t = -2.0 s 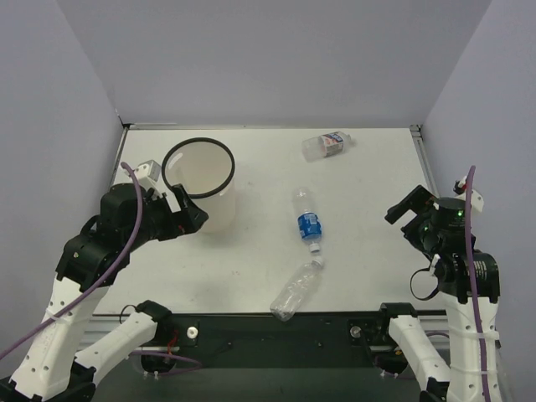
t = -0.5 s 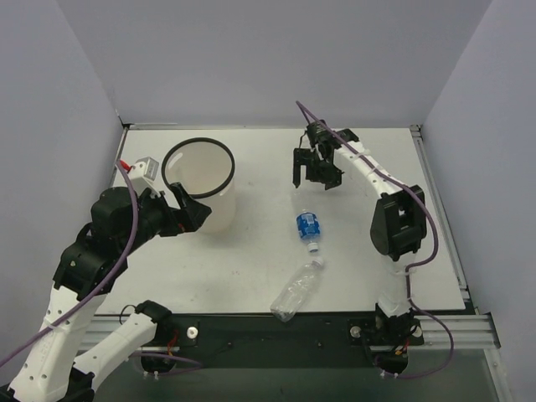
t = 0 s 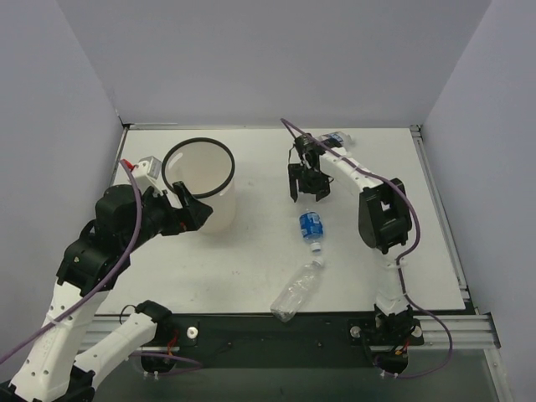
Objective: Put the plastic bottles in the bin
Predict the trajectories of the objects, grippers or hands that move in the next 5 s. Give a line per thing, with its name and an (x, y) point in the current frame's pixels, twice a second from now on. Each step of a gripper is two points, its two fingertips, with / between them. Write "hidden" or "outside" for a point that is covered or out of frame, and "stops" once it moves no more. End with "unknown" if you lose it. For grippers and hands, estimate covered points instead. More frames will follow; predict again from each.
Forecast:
blue-label plastic bottle: (310, 219) (308, 219) (309, 219) (306, 211) (293, 167) (287, 147) (287, 146) (286, 143) (288, 140) (289, 138) (270, 144)
robot's left gripper: (184, 211)/(211, 208) (188, 212)/(215, 209) (186, 213)/(212, 210) (185, 213)/(211, 210) (187, 213)/(213, 209) (187, 212)/(213, 209) (187, 209)/(214, 204) (183, 212)/(210, 206) (188, 238)/(215, 238) (189, 238)/(215, 243) (178, 187)/(207, 205)
robot's right gripper: (296, 201)/(315, 200) (293, 172)/(320, 170) (298, 197)/(316, 195) (301, 193)/(314, 191) (302, 144)/(317, 143) (286, 148)/(315, 146) (284, 150)/(309, 151) (280, 154)/(303, 157) (286, 155)/(299, 157) (295, 147)/(310, 149) (274, 162)/(287, 167)

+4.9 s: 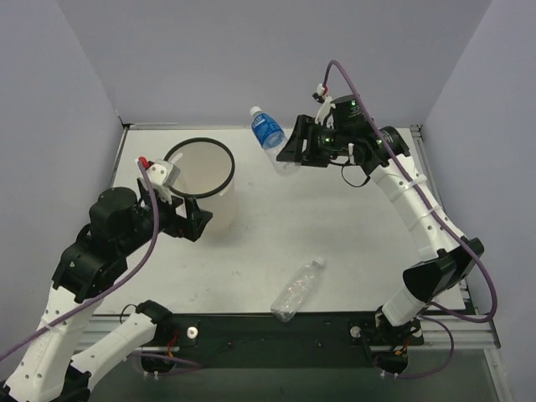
blue-label plastic bottle: (273, 141) (256, 156) (259, 173) (265, 182) (267, 181) (240, 148) (210, 138) (206, 145) (203, 149) hidden hidden
robot's left gripper: (182, 200)/(211, 213) (202, 158)/(221, 192) (241, 157)/(247, 192) (255, 158)/(257, 192) (258, 162)/(261, 186) (224, 146)/(241, 166) (187, 136)/(210, 145) (194, 155)/(215, 160) (187, 154)/(212, 160) (187, 154)/(214, 159) (174, 152)/(202, 155)
robot's right gripper: (280, 158)/(294, 161) (265, 164)/(275, 175) (271, 177)/(280, 192) (272, 185)/(281, 200) (269, 181)/(286, 212) (311, 168)/(324, 195) (314, 190)/(333, 209) (318, 218)/(342, 232) (305, 257)/(336, 263) (300, 267)/(332, 271) (294, 276)/(326, 280)

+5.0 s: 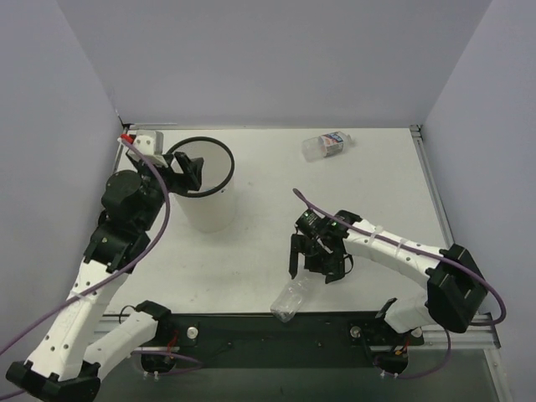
clear unlabelled plastic bottle: (297, 290) (284, 280) (286, 227) (285, 183) (271, 176) (258, 184) (249, 184) (221, 157) hidden hidden hidden
robot's left gripper: (172, 155)/(202, 158) (179, 175)/(209, 188) (206, 183)/(228, 211) (229, 184)/(241, 220) (246, 170)/(259, 208) (247, 163)/(262, 199) (251, 171)/(259, 193) (221, 152)/(238, 165) (187, 134)/(208, 139) (176, 140)/(199, 144) (173, 149)/(204, 149)
robot's right gripper: (294, 276)/(326, 281) (288, 278)/(304, 283) (279, 210)/(291, 224) (280, 166)/(286, 185) (260, 162)/(265, 183) (252, 175)/(258, 195) (254, 164)/(264, 199) (307, 150)/(313, 184) (310, 160)/(320, 192) (312, 161)/(324, 191) (313, 156)/(328, 184)

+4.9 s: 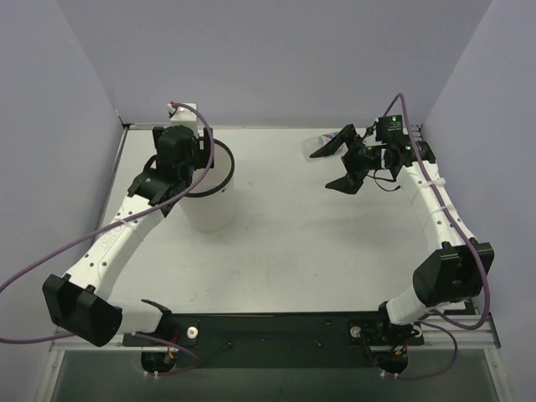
short bottle with white, red and blue label: (327, 145) (327, 145) (327, 145) (325, 145) (330, 154) (336, 155) (329, 147) (311, 152) stops
robot's left gripper: (174, 148)/(204, 149) (178, 150)/(209, 147) (186, 158)/(216, 157) (181, 160)/(212, 158) (182, 159)/(213, 157) (211, 158)/(241, 165) (264, 161)/(288, 176) (287, 165)/(309, 188) (281, 160)/(305, 183) (277, 158)/(303, 180) (273, 156)/(300, 178)
robot's right gripper: (312, 156)/(326, 185) (321, 143)/(340, 166) (316, 136)/(330, 160) (312, 137)/(322, 161) (319, 146)/(325, 161) (326, 147)/(333, 164) (322, 137)/(327, 156) (302, 145)/(307, 164) (299, 146)/(305, 166) (297, 147)/(303, 167) (295, 153)/(301, 173)

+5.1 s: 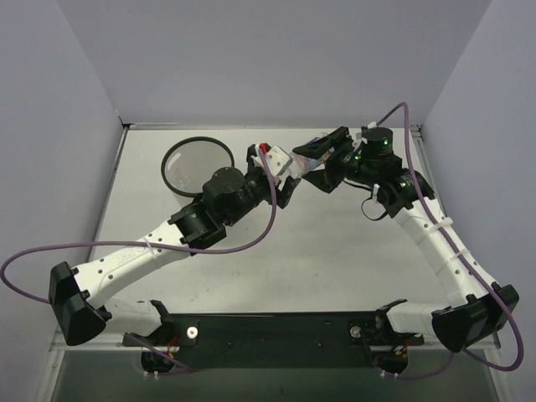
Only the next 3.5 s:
short bottle with white, red and blue label: (309, 156) (295, 155) (225, 138) hidden (207, 168) stops
robot's left gripper: (278, 158)/(299, 177) (266, 160)/(288, 175) (197, 152)/(226, 156) (158, 176)/(188, 174) (174, 168)/(206, 166) (173, 165)/(204, 161) (185, 227)/(211, 223) (182, 236)/(207, 233)
robot's right gripper: (295, 153)/(301, 172) (295, 152)/(305, 183) (322, 153)/(333, 184) (322, 159)/(334, 189) (321, 166)/(334, 196) (319, 171)/(334, 198) (328, 188)/(355, 202) (336, 212)/(364, 223)

